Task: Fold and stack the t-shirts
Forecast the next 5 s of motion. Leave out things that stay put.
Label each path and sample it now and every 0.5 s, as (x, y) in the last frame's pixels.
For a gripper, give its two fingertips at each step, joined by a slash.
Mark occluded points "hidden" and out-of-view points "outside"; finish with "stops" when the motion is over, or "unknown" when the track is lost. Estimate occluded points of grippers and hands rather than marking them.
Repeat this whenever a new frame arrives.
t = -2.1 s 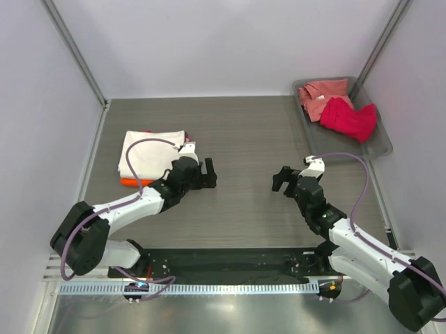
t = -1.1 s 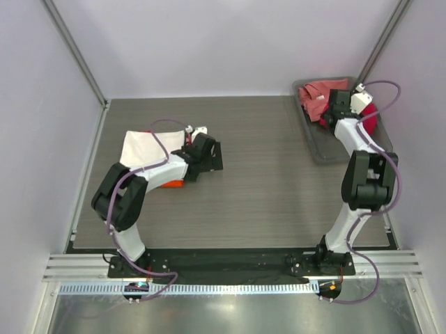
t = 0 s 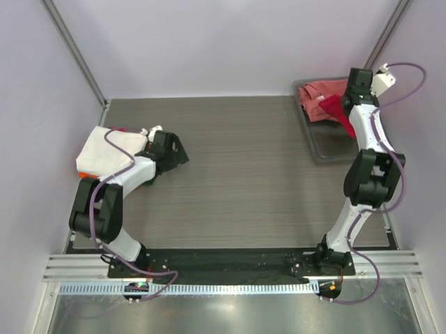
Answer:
red t-shirt: (345, 113) (280, 101) (226, 147) (214, 170) (214, 170) (214, 170) (214, 170) (214, 170) (212, 167) (235, 159) (286, 147)
robot's left gripper: (163, 168)/(183, 159) (172, 157)/(192, 148) (167, 166)/(188, 157) (174, 173)/(192, 167) (178, 175)/(193, 170) (184, 179)/(194, 176) (185, 181)/(196, 178) (184, 182)/(189, 181) (185, 166)/(185, 166) (182, 95)/(182, 95) (250, 128)/(250, 128)
robot's right gripper: (354, 104)/(354, 104) (292, 76)/(292, 76) (242, 162)/(252, 162) (239, 175)/(248, 174) (236, 182)/(243, 181) (238, 176)/(238, 176) (236, 175)/(236, 175) (236, 176)/(236, 176) (238, 175)/(238, 175) (242, 112)/(242, 112) (321, 73)/(321, 73)

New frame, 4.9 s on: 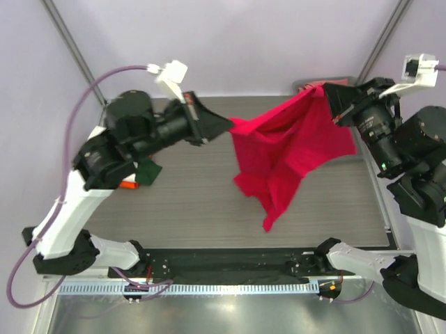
red t-shirt: (286, 147) (280, 150) (237, 176) (229, 180) (229, 180) (229, 180) (229, 180) (229, 180) (229, 180) (225, 178) (216, 163)
robot's left gripper: (236, 123)/(236, 123) (203, 130)/(203, 130) (167, 181)/(167, 181) (147, 176)/(163, 162) (169, 169)/(185, 154) (186, 150)/(204, 137) (215, 138)/(233, 132) (223, 143)/(235, 142) (227, 143)/(238, 143) (232, 142)/(232, 142) (186, 96)/(186, 96)
robot's right gripper: (321, 83)/(321, 83) (228, 74)/(228, 74) (217, 144)/(231, 143) (273, 184)/(286, 185) (280, 214)/(290, 217) (277, 229)/(283, 230) (279, 222)/(279, 222) (282, 219)/(282, 219) (284, 221)/(284, 221) (284, 221)/(284, 221) (282, 166)/(282, 166)

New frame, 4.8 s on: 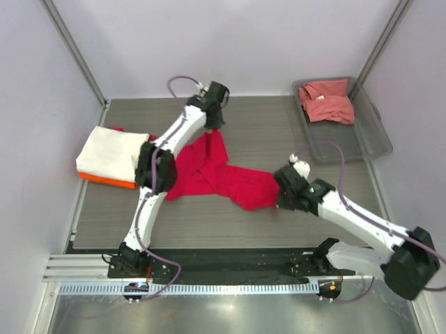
red t-shirt: (220, 177) (211, 142) (215, 123) (226, 192) (219, 130) (215, 78) (220, 99) (226, 137) (230, 151) (232, 153) (232, 149)
robot's left gripper: (216, 127)/(216, 127) (142, 81)/(142, 81) (64, 89)/(64, 89) (88, 93)/(88, 93) (151, 70)/(151, 70) (122, 18)/(122, 18) (167, 125)/(167, 125) (160, 163)/(160, 163) (164, 185)/(164, 185) (167, 172)/(167, 172) (172, 152)/(172, 152)
robot's right gripper: (281, 202)/(281, 202) (294, 111)/(294, 111) (358, 97)/(358, 97) (370, 104)/(370, 104) (303, 97)/(303, 97) (313, 64)/(313, 64) (298, 148)/(298, 148) (313, 164)/(313, 164) (318, 176)/(318, 176) (314, 181)/(314, 181) (317, 166)/(317, 166)

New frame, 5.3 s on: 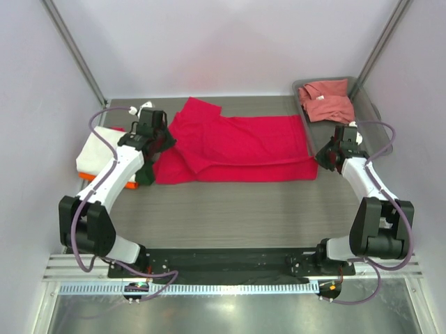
robot's left gripper: (173, 142)/(173, 142) (176, 140)/(176, 140) (172, 139)/(172, 139) (168, 140)/(179, 133) (149, 154)/(166, 137) (151, 181)/(164, 163) (156, 187)/(167, 169) (163, 187)/(168, 178) (165, 181)/(167, 176) (161, 174)/(161, 174) (153, 170)/(153, 170)
robot's right gripper: (316, 160)/(316, 160) (312, 158)/(312, 158) (309, 153)/(309, 153) (305, 143)/(314, 151) (316, 171)/(321, 178) (311, 175)/(315, 182) (309, 173)/(309, 174) (315, 174)/(315, 174) (315, 175)/(315, 175) (314, 176)/(314, 176) (319, 177)/(319, 177)

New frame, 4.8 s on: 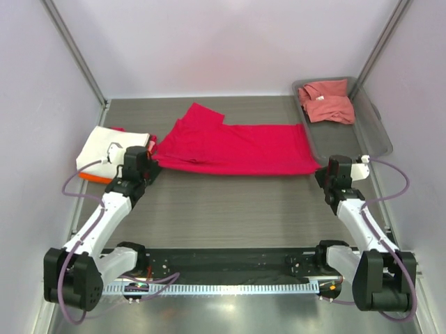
red t-shirt: (233, 146) (230, 148) (228, 171) (229, 182) (229, 187) (229, 187) (229, 187) (229, 187) (229, 187) (226, 184) (224, 182)
robot's left gripper: (153, 161)/(153, 161) (143, 147)/(143, 147) (144, 193)/(144, 193) (144, 214)/(149, 206) (141, 196)/(155, 179) (166, 151)/(183, 139) (183, 130)/(198, 122) (188, 132)/(197, 127) (191, 133)/(191, 133) (167, 134)/(167, 134) (166, 134)/(166, 134)
robot's right gripper: (319, 171)/(319, 171) (325, 151)/(325, 151) (320, 191)/(320, 191) (321, 207)/(322, 210) (322, 185)/(328, 194) (290, 164)/(297, 166) (285, 155)/(291, 157) (282, 154)/(288, 156) (281, 158)/(286, 159) (277, 149)/(283, 151) (285, 138)/(292, 141)

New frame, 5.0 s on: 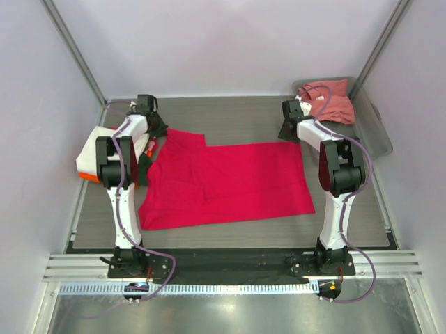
robot's left gripper: (166, 134)/(166, 134) (167, 134)/(167, 134) (172, 133)/(172, 133) (170, 123)/(170, 123) (167, 125)/(167, 125) (164, 125)/(164, 125) (171, 126)/(171, 126) (173, 124)/(173, 124) (173, 129)/(173, 129) (173, 136)/(173, 136) (167, 158)/(167, 158)
robot's right gripper: (285, 138)/(292, 141) (292, 143)/(299, 144) (295, 141)/(295, 141) (290, 141)/(299, 143) (290, 141)/(297, 143) (291, 143)/(291, 143) (292, 146)/(292, 146) (294, 149)/(294, 149) (294, 142)/(294, 142) (296, 139)/(296, 139) (297, 151)/(297, 151)

